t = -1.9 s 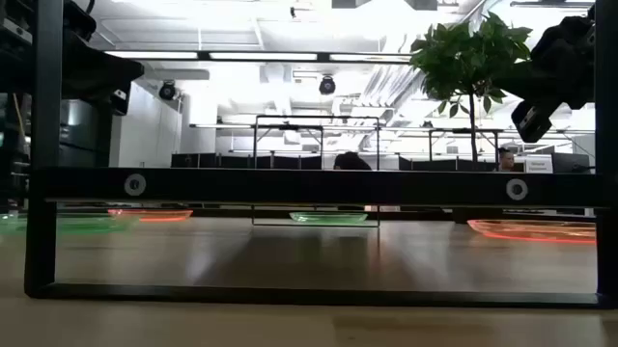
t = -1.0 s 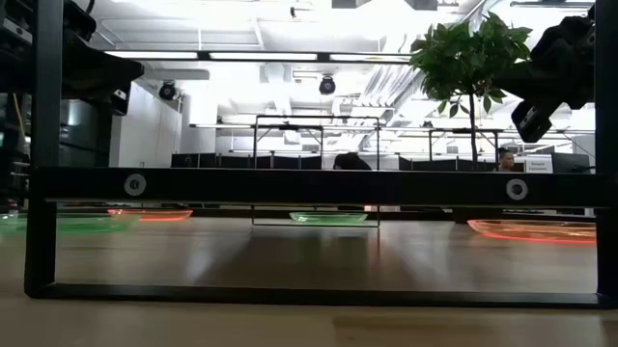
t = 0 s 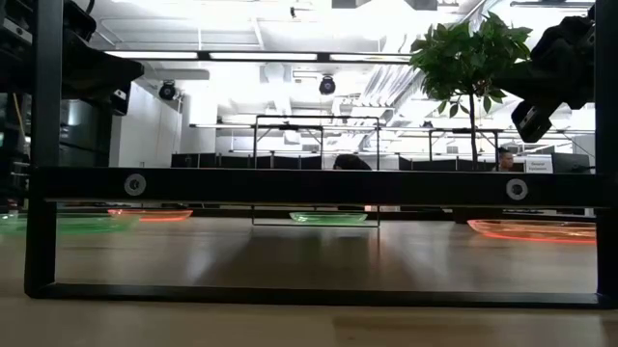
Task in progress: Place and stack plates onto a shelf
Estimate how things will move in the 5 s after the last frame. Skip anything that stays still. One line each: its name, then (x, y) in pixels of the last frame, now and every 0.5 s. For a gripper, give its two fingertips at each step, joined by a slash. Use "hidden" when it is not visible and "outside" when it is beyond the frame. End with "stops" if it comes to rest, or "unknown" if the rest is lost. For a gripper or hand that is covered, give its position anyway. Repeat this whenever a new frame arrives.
orange translucent plate: (542, 230) (542, 230) (542, 230) (542, 230) (542, 230) (542, 230) (536, 230) (504, 230) (497, 229) stops
robot's right gripper: (494, 81)/(494, 81) (494, 81)/(494, 81) (494, 81)/(494, 81) (483, 76)/(483, 76) (476, 95)/(478, 101) (550, 194)/(579, 203) (555, 240)/(557, 240) (511, 227)/(512, 227) (564, 202)/(566, 203) (531, 214)/(557, 224) (523, 229)/(550, 239)

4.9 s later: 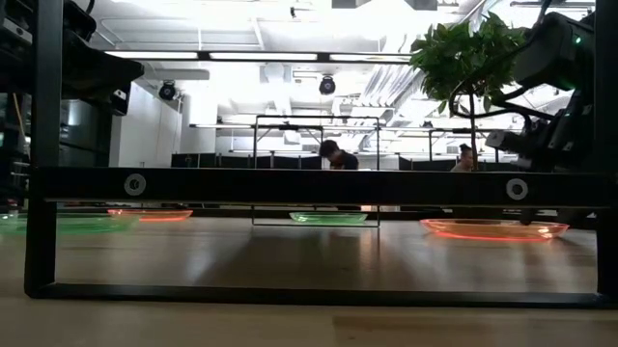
orange translucent plate: (494, 229) (491, 227) (474, 209) (463, 156) (397, 108) (327, 147) (303, 174) (311, 178) hidden hidden hidden
robot's left gripper: (142, 70)/(142, 70) (142, 70)/(142, 70) (142, 71)/(142, 70) (142, 70)/(142, 70) (142, 70)/(142, 70) (142, 71)/(142, 70) (142, 70)/(142, 70) (142, 70)/(142, 70) (142, 70)/(142, 70) (142, 70)/(142, 70) outside
robot's right gripper: (523, 226)/(550, 236) (537, 234)/(539, 235) (520, 182)/(520, 182) (514, 137)/(514, 137) (442, 106)/(442, 106) (381, 141)/(381, 141) (357, 164)/(357, 164) (370, 177)/(370, 177) (376, 163)/(393, 175) (452, 111)/(467, 125) (442, 80)/(454, 98)

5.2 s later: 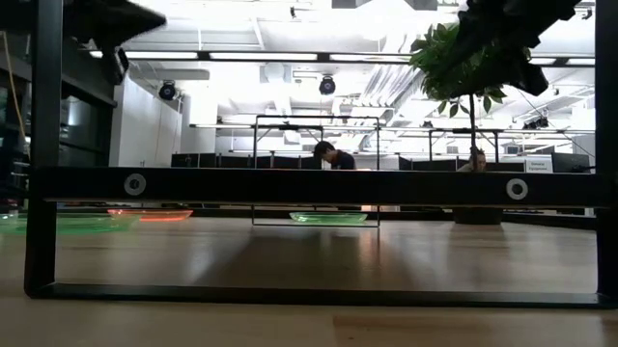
green translucent plate: (60, 224) (60, 224) (60, 224) (60, 224) (60, 224) (64, 221) (147, 144) (252, 59) (329, 87) (334, 138) (324, 141)
robot's left gripper: (167, 26)/(167, 26) (126, 139)/(136, 127) (68, 193)/(85, 187) (91, 211)/(103, 210) (87, 228)/(96, 230) (87, 225)/(88, 225) (146, 106)/(146, 106) outside (270, 68)/(270, 68) (270, 117)/(270, 117) (271, 121)/(271, 121)
robot's right gripper: (435, 78)/(448, 95) (433, 78)/(446, 95) (445, 90)/(458, 106) (450, 95)/(463, 110) (451, 96)/(464, 111) (450, 96)/(463, 111) (446, 92)/(459, 107) (447, 91)/(460, 106) (460, 76)/(468, 92) stops

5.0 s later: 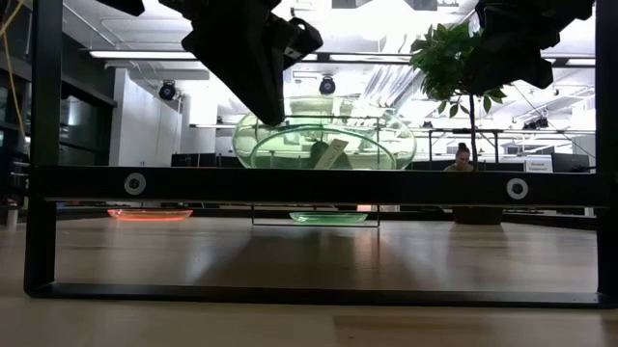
green translucent plate: (324, 141) (326, 173) stops
green translucent plate: hidden hidden hidden hidden hidden hidden hidden hidden (616, 243) (587, 241) (568, 240)
robot's left gripper: (271, 121)/(271, 121) (276, 123)/(261, 118) (287, 47)/(279, 29) outside outside outside outside outside stops
robot's right gripper: (461, 76)/(469, 91) (461, 75)/(469, 91) (459, 73)/(468, 90) (462, 63)/(469, 83) (488, 43)/(494, 70) (581, 12)/(583, 54) outside outside outside (533, 237)/(554, 240) (575, 172)/(593, 179)

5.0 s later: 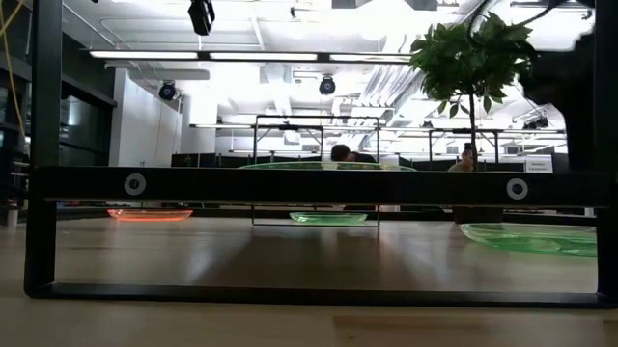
green translucent plate: (568, 240) (568, 240) (565, 240) (563, 230) (561, 240) (561, 240) (561, 240) (561, 240) (560, 209) (558, 177) (527, 148)
robot's right gripper: (575, 172)/(593, 179) (588, 225)/(614, 234) (585, 243)/(611, 252) (615, 227)/(615, 227) (580, 142)/(580, 142) (590, 181)/(591, 182) (542, 201)/(568, 218) (527, 220)/(547, 241) (545, 244)/(550, 248) (554, 205)/(554, 205) (614, 145)/(614, 145)

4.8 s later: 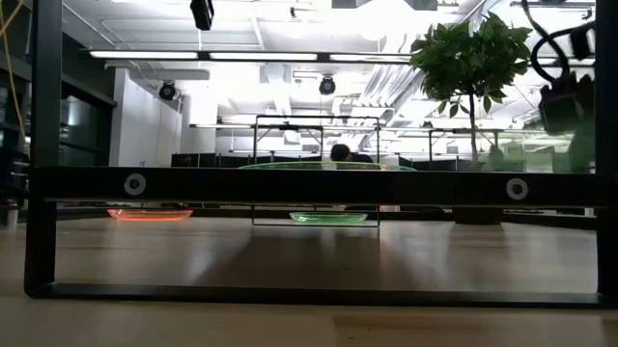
green translucent plate: (557, 158) (481, 132) (405, 105) (336, 131) (329, 143) (322, 155) (318, 162) stops
robot's right gripper: (575, 155)/(575, 155) (574, 104)/(574, 104) (450, 92)/(450, 92) (386, 131)/(386, 131) (392, 152)/(392, 152) (369, 129)/(375, 136) (365, 88)/(387, 124) (407, 36)/(423, 67) (366, 61)/(382, 82) (373, 151)/(392, 165) (360, 201)/(376, 214)

